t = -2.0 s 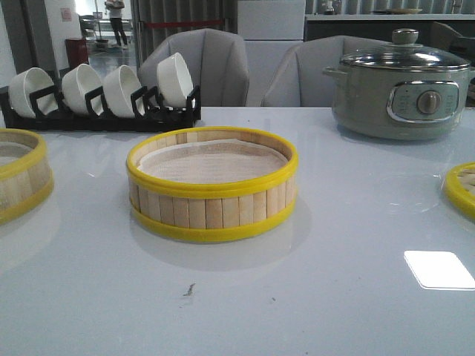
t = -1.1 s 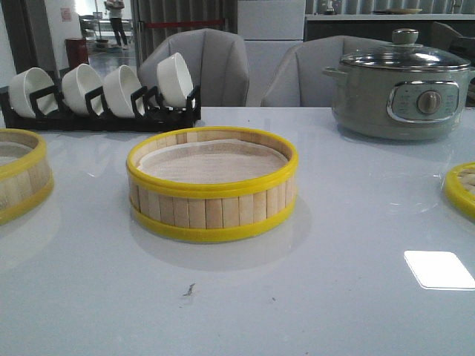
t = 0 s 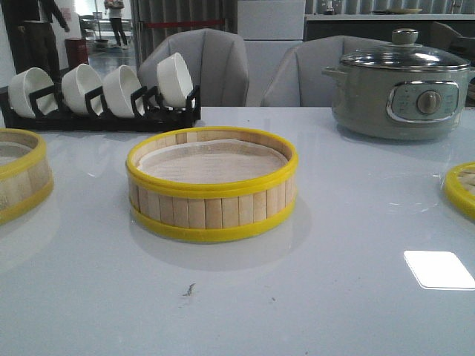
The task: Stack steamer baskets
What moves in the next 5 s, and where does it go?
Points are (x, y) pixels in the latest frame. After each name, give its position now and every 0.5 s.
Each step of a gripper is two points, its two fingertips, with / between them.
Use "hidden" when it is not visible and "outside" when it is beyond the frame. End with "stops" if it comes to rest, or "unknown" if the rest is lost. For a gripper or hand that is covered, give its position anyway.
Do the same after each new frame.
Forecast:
robot's left gripper: outside outside outside outside outside outside outside outside outside outside outside/(29, 113)

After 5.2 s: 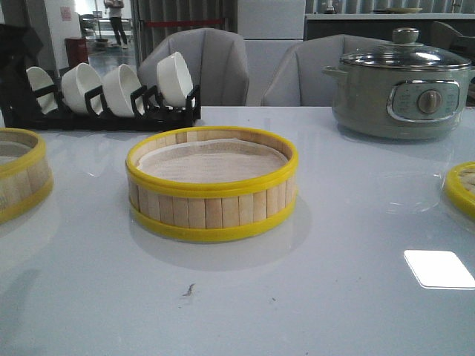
bamboo steamer basket: (22, 175) (22, 175) (22, 175) (27, 168) (67, 118) (164, 115) (200, 137) (202, 137) (205, 135) stops
robot's left gripper: (8, 145)/(47, 143) (31, 179)/(66, 179) (44, 197)/(77, 198) (55, 201)/(65, 202) (130, 120)/(139, 121) (250, 122)/(260, 124) (279, 164)/(290, 167) (287, 161)/(297, 164) (292, 159)/(302, 161) stops

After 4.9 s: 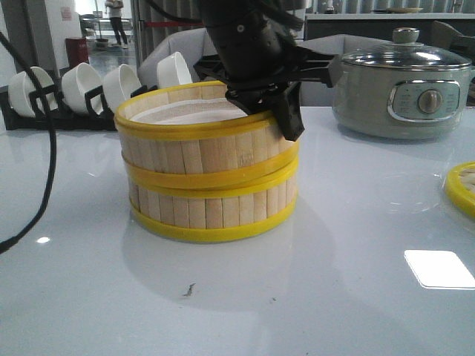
robot's left gripper: (295, 159)/(305, 161) (295, 159)/(305, 161) (297, 157)/(322, 160) (298, 154)/(325, 157) (291, 128)/(317, 131) (245, 40)/(255, 40) outside outside outside outside outside

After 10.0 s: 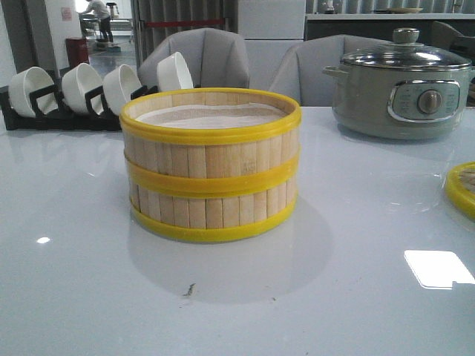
woven steamer lid with yellow rim: (462, 188) (461, 188) (434, 146) (407, 105) (375, 65) (239, 77) (210, 106) stops
robot's right gripper: outside outside outside outside (402, 8)/(422, 8) (237, 46)/(254, 46) (220, 58)/(237, 58) (219, 58)/(236, 59) (214, 59)/(239, 60) (218, 13)/(249, 14) outside

